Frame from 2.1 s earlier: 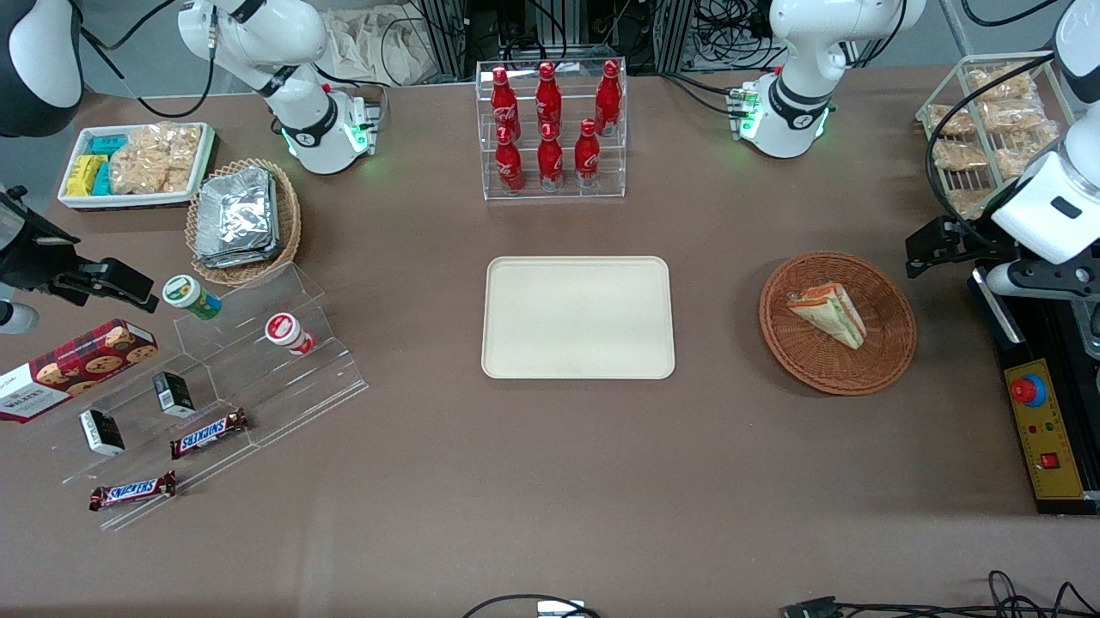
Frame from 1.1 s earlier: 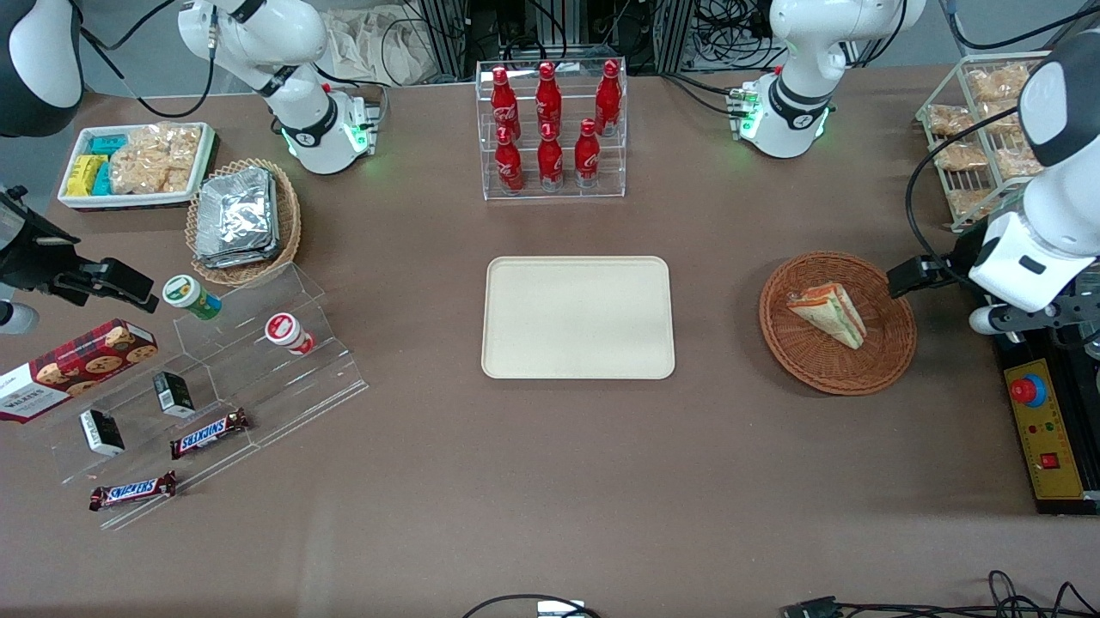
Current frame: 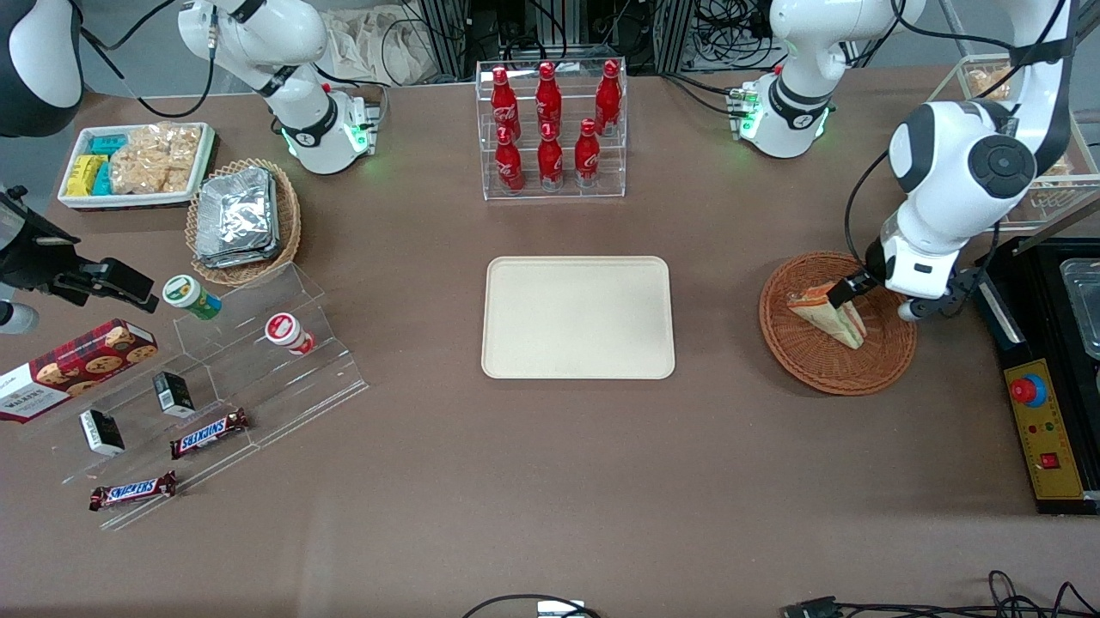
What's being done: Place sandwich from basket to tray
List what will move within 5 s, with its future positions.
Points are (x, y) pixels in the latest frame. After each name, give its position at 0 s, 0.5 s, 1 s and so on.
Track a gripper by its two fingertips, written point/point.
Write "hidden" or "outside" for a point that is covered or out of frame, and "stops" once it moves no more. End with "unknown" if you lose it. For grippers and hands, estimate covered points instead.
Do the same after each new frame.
wrapped triangular sandwich: (830, 314) (830, 314) (830, 314) (830, 314) (830, 314) (836, 317) (863, 323) (877, 328) (816, 332) (753, 333) (679, 323)
gripper: (835, 304)/(876, 280) (839, 307)/(875, 282) (835, 314)/(867, 288) (824, 318)/(854, 291) (820, 317)/(843, 296) (830, 315)/(838, 308) (851, 311)/(861, 307) (881, 314)/(892, 314) (821, 316)/(833, 319) (748, 311)/(759, 314) (673, 300)/(683, 302)

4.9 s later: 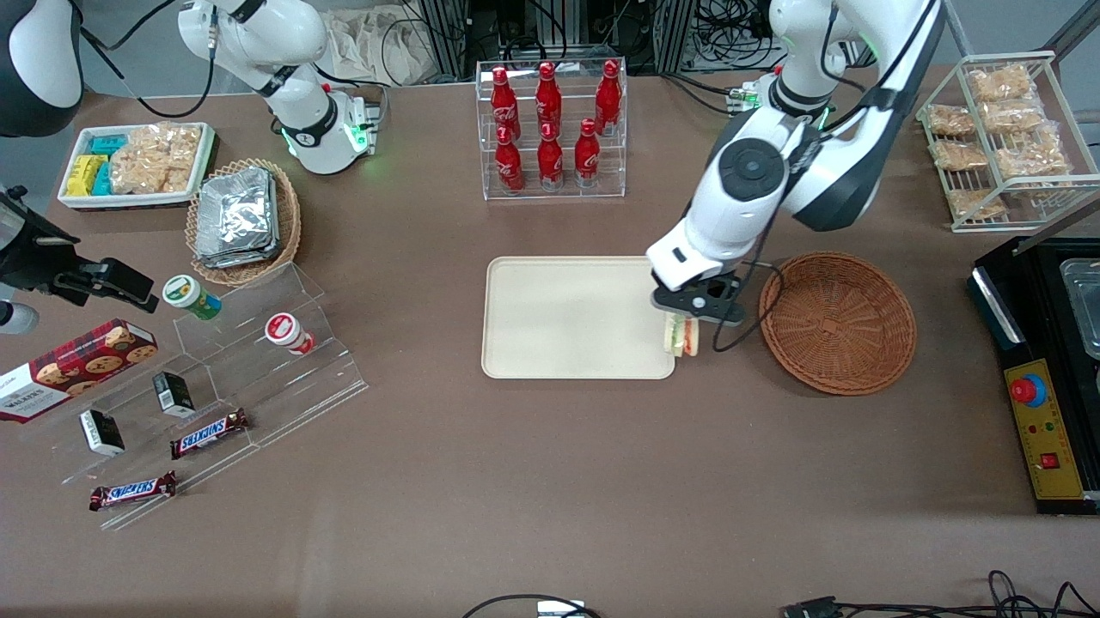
wrapped triangular sandwich: (682, 323) (652, 323) (639, 320) (633, 314) (630, 307) stops
gripper: (679, 300)/(689, 302) (647, 305)/(656, 307) (630, 307)/(639, 308) (631, 302)/(639, 304) (628, 296)/(637, 298) (621, 295)/(640, 298) (611, 292)/(652, 300) (643, 327)/(691, 329) (733, 374)/(787, 363) (772, 377)/(829, 362) (832, 367)/(894, 360)

